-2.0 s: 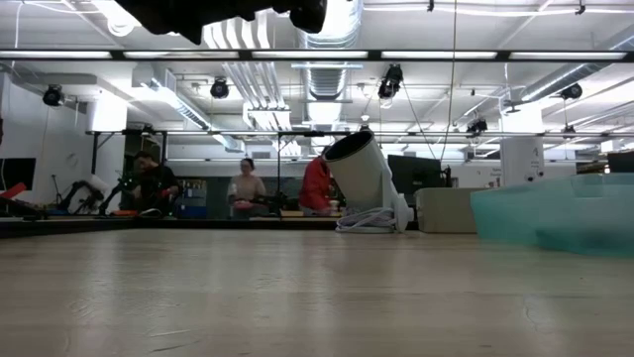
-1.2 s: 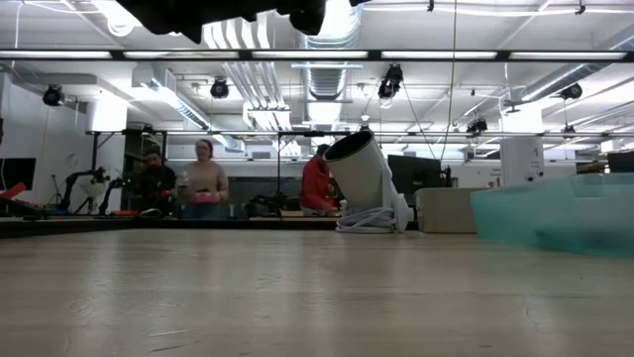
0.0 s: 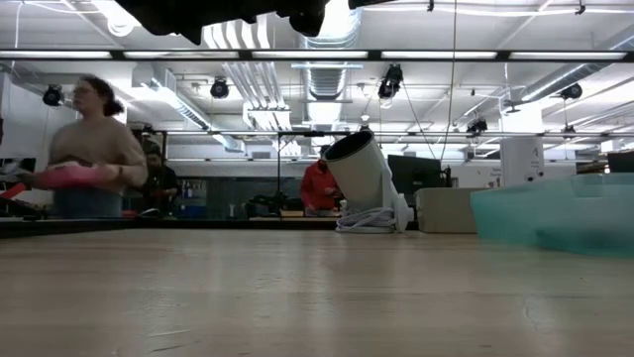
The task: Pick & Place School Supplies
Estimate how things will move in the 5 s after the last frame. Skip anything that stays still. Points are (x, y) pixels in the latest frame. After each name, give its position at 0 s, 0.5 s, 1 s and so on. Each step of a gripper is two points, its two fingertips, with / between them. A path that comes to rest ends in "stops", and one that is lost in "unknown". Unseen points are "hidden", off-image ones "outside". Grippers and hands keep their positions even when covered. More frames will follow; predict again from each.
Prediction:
yellow and green crayon box: hidden hidden hidden hidden hidden hidden (537, 68) (591, 110) (591, 138) (566, 160) (540, 181)
robot's left gripper: outside outside outside outside (296, 6)/outside (255, 1)/outside outside stops
robot's right gripper: outside outside outside outside outside outside (529, 52)/(531, 55) (586, 96)/(589, 97) (580, 126)/(584, 127) (547, 131)/(551, 133) (529, 169)/(532, 170)

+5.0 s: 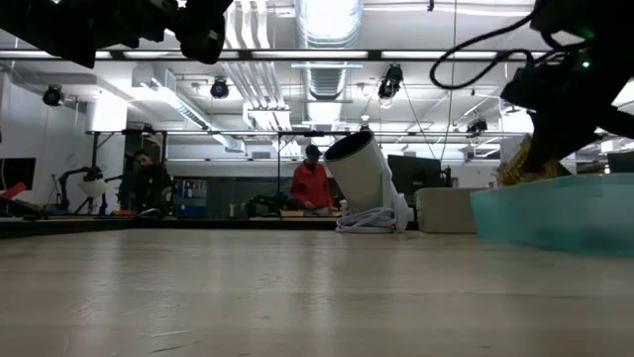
robot's left gripper: outside outside outside outside outside outside (229, 5)/outside outside outside outside outside
robot's right gripper: (529, 169)/(532, 170) (537, 182)/(541, 182) (531, 181)/(543, 182) (525, 175)/(542, 176) (477, 104)/(492, 115) outside/(403, 11) outside/(354, 1) outside outside outside outside

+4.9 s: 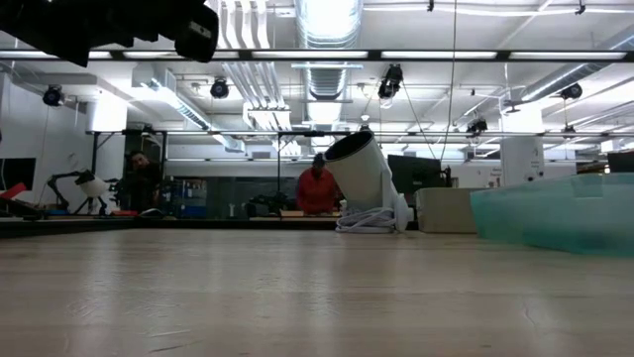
robot's left gripper: outside (199, 10)/(199, 9) (172, 35)/(171, 35) (173, 53)/(172, 53) (179, 81)/(179, 81) (176, 90)/(176, 90) (174, 72)/(174, 73) (165, 78)/(165, 78) (156, 88)/(155, 88) (154, 93)/(153, 93) (157, 95)/(156, 96)
robot's right gripper: outside outside (398, 1)/(398, 1) (450, 14)/(450, 15) (465, 44)/(465, 44) (478, 56)/(478, 56) (493, 62)/(493, 62) (501, 86)/(501, 86) (500, 92)/(500, 92) stops

